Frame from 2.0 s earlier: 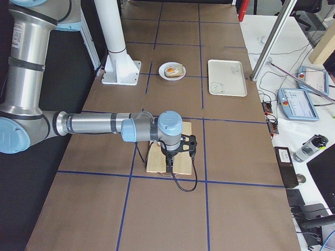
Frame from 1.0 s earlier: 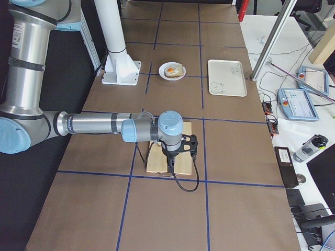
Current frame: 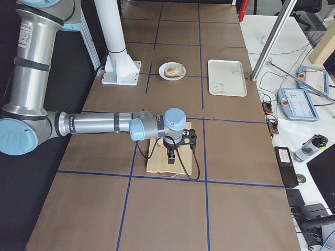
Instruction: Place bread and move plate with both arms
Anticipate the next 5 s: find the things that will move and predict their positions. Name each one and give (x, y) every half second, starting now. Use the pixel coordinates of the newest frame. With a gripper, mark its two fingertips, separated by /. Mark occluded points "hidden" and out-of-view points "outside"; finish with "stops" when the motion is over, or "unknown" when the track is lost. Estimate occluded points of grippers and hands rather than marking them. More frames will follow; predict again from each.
plain bread slice: (169, 142) (169, 142) (169, 142) (169, 142) (169, 142) (169, 142) (170, 137) (171, 130) (174, 109) (175, 90) (175, 72)
robot's right gripper: (170, 144)/(171, 161) (169, 143)/(170, 158) (169, 140)/(169, 154) (169, 142)/(169, 152) (171, 143)/(171, 151) (171, 146)/(171, 152) (171, 147)/(171, 148) (171, 134)/(171, 135) (174, 116)/(174, 116) (177, 84)/(177, 84) (179, 68)/(179, 69)

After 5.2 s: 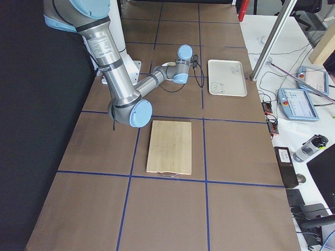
robot's left gripper: outside outside outside outside outside outside outside (183, 8)/(183, 11) (180, 21)/(181, 23) (180, 36)/(183, 37) (177, 50)/(180, 48)
robot's right gripper: (179, 66)/(179, 67) (176, 65)/(175, 66) (175, 67)/(175, 68) (176, 68)/(175, 68) (176, 69)/(176, 69) (175, 69)/(175, 71) (181, 66)/(180, 77) (192, 69)/(189, 82) (197, 82)/(195, 95) (194, 92)/(193, 105) (190, 97)/(190, 111)

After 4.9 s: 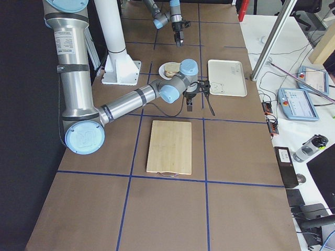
plain bread slice: (173, 67) (173, 67) (173, 67) (173, 67) (173, 67) (174, 67) (174, 67) (176, 66) (188, 65) (200, 64) (211, 64)
round white plate: (172, 71) (172, 71) (172, 71) (172, 71) (172, 71) (172, 71) (173, 71) (174, 70) (186, 69) (198, 68) (208, 68)
toast with fried egg: (174, 71) (174, 71) (174, 71) (174, 71) (174, 71) (174, 70) (174, 70) (176, 70) (188, 69) (200, 68) (210, 68)
robot's left gripper: (179, 47)/(182, 46) (173, 56)/(176, 54) (172, 61)/(174, 59) (171, 63)/(173, 62) (171, 65)/(173, 63) (171, 66)/(172, 65) (171, 67)/(172, 66) (171, 66)/(172, 66) (174, 64)/(174, 64) (186, 60)/(186, 59) (204, 64)/(204, 64)
robot's right gripper: (191, 97)/(190, 110) (189, 98)/(188, 111) (189, 98)/(188, 111) (188, 98)/(188, 111) (188, 97)/(188, 110) (188, 97)/(188, 110) (188, 97)/(187, 110) (188, 97)/(187, 110) (187, 97)/(187, 110) (184, 97)/(184, 110) (183, 97)/(182, 111)

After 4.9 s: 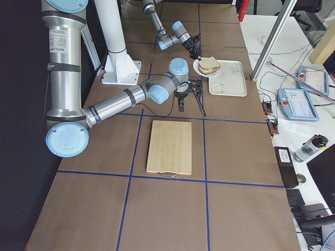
plain bread slice: (209, 63) (216, 67) (223, 70) stops
round white plate: (207, 67) (214, 71) (221, 74) stops
toast with fried egg: (209, 67) (216, 71) (223, 74) stops
robot's left gripper: (201, 62)/(201, 62) (212, 69)/(213, 69) (215, 71)/(216, 70) (213, 69)/(217, 67) (206, 58)/(210, 56) (201, 47)/(204, 46) (199, 25)/(201, 27) (197, 4)/(195, 7) outside outside outside
robot's right gripper: (183, 97)/(183, 111) (182, 98)/(182, 111) (182, 98)/(181, 112) (182, 99)/(181, 112) (182, 99)/(182, 112) (184, 104)/(183, 118) (185, 119)/(185, 134) (179, 137)/(181, 153) (177, 143)/(179, 160) (176, 145)/(178, 162) (175, 146)/(177, 163)

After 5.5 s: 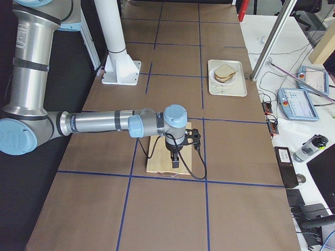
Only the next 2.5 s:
robot's right gripper: (173, 149)/(175, 166) (170, 150)/(172, 167) (168, 152)/(170, 169) (165, 152)/(166, 170) stops

